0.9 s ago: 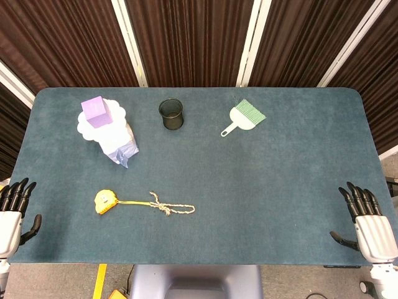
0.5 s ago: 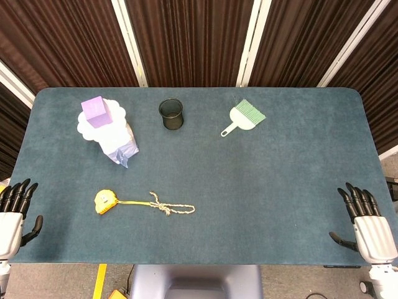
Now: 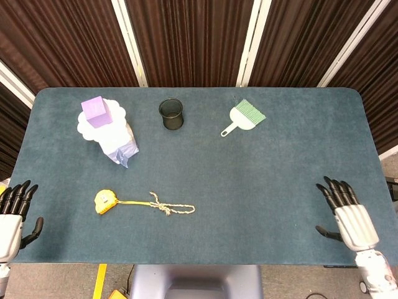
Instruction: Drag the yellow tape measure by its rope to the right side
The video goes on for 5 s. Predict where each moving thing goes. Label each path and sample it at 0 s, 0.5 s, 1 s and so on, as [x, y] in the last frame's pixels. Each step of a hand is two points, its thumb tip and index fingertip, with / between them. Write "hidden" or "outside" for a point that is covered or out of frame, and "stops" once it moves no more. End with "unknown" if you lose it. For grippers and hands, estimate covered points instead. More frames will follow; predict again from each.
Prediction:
yellow tape measure: [107, 202] [107, 202] [107, 202] [107, 202] [107, 202] [107, 202] [109, 202] [116, 203] [134, 205] [175, 206] [235, 205]
knotted beige rope: [170, 207] [170, 207] [170, 207] [170, 207] [170, 207] [170, 207] [172, 209] [179, 209] [198, 206] [241, 201] [303, 200]
left robot hand: [41, 218]/[37, 185] [37, 218]/[32, 185] [32, 218]/[26, 185] [28, 218]/[21, 185] [25, 218]/[17, 185] [23, 219]/[15, 184] [22, 218]/[13, 184] [21, 218]/[12, 184] [21, 218]/[11, 184] [24, 219]/[16, 185] [26, 218]/[18, 185]
right robot hand: [316, 227]/[317, 184] [254, 211]/[238, 177] [217, 217]/[200, 189] [199, 220]/[185, 199] [196, 219]/[186, 206] [196, 217]/[190, 209] [197, 216]/[194, 212] [203, 216]/[201, 212] [226, 211]/[222, 208] [267, 204]/[265, 199] [332, 205]/[331, 198]

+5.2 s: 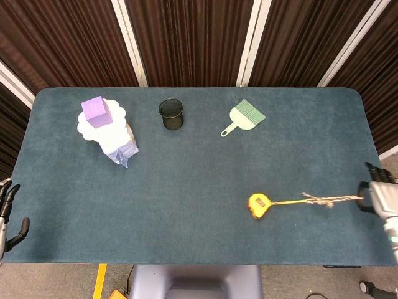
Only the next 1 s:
yellow tape measure: [261, 205] [271, 206] [271, 206]
right robot hand: [360, 206]/[359, 198] [340, 201]/[337, 175] [313, 212]/[316, 168]

